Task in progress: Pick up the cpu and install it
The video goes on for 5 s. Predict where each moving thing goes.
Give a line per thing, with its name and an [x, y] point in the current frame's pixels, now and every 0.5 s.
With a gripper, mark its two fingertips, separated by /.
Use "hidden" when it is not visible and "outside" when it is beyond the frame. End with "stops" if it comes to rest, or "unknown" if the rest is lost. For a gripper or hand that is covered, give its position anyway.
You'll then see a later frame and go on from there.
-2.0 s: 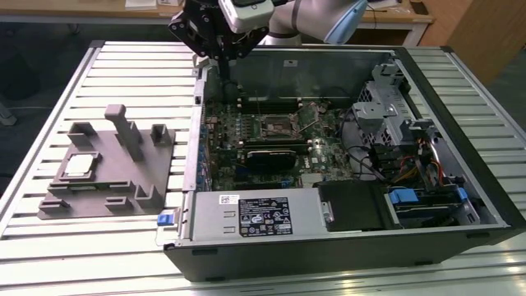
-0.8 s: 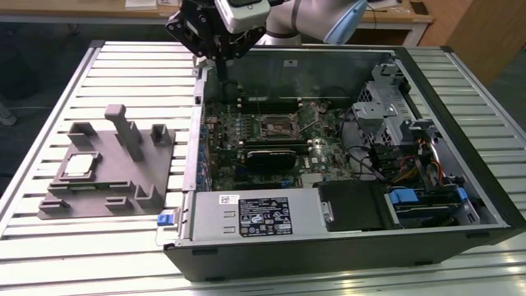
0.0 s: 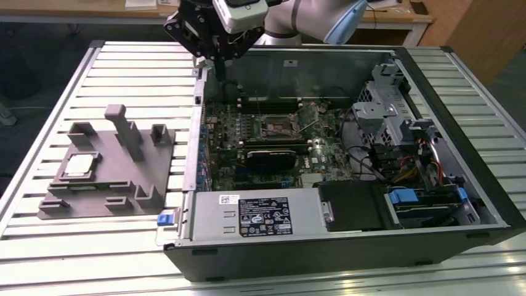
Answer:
gripper: [223, 87]/[222, 87] [221, 87]/[221, 87] [220, 87]/[220, 87] [219, 87]/[218, 87] [217, 87]/[217, 87] [216, 87]/[216, 87] [215, 87]/[214, 87] [213, 87]/[213, 87] [210, 88]/[210, 88] [207, 88]/[207, 88] [205, 88]/[204, 88]

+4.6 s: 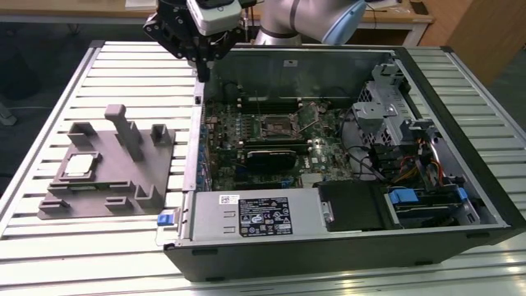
gripper: [206, 88]/[206, 88] [204, 88]/[204, 88] [203, 88]/[202, 88] [201, 88]/[200, 88] [199, 88]/[199, 88] [197, 89]/[197, 89] [196, 89]/[196, 89] [194, 89]/[194, 89] [193, 89]/[192, 89] stops

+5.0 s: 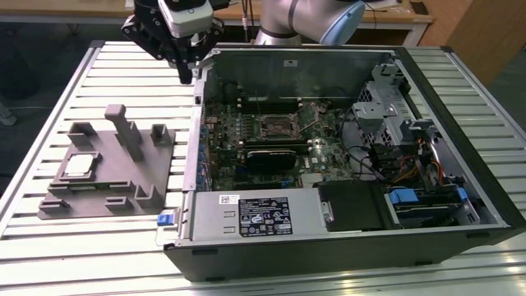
gripper: [189, 89]/[189, 89] [188, 89]/[187, 89] [186, 89]/[185, 89] [184, 90]/[184, 90] [182, 90]/[182, 90] [180, 90]/[180, 90] [178, 90]/[178, 90] [176, 90]/[176, 90] [175, 90]/[174, 90] stops

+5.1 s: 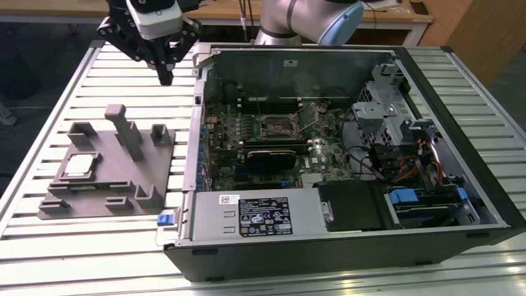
gripper: [171, 90]/[170, 90] [169, 91]/[168, 91] [166, 91]/[165, 91] [162, 91]/[161, 91] [158, 91]/[158, 91] [155, 91]/[155, 91] [152, 91]/[151, 91] [149, 92]/[149, 92] [146, 92]/[145, 92] [143, 92]/[142, 92] [140, 92]/[140, 92]

